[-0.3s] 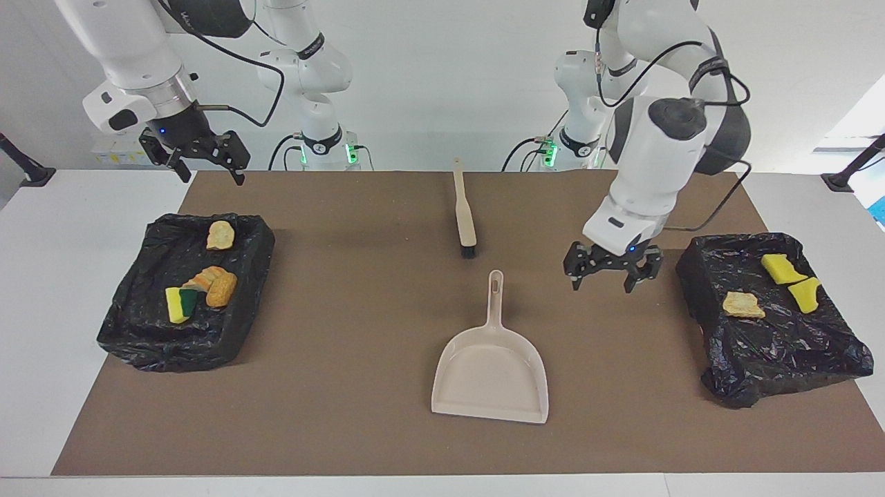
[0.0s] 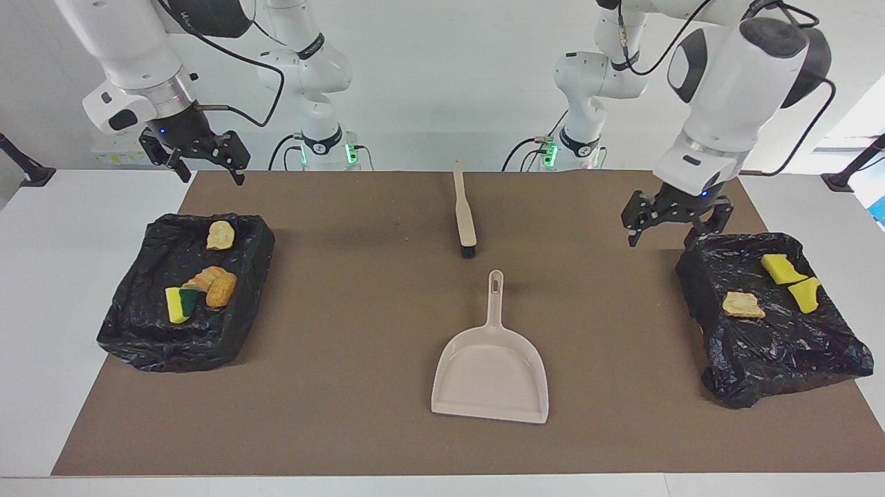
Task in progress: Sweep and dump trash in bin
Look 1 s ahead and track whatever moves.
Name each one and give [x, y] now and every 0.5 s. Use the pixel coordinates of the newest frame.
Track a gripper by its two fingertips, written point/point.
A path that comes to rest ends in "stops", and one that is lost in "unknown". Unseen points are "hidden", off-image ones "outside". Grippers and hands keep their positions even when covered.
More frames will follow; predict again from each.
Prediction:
robot's left gripper: [639, 241]/[691, 244] [697, 189]/[749, 191] [708, 183]/[758, 183]

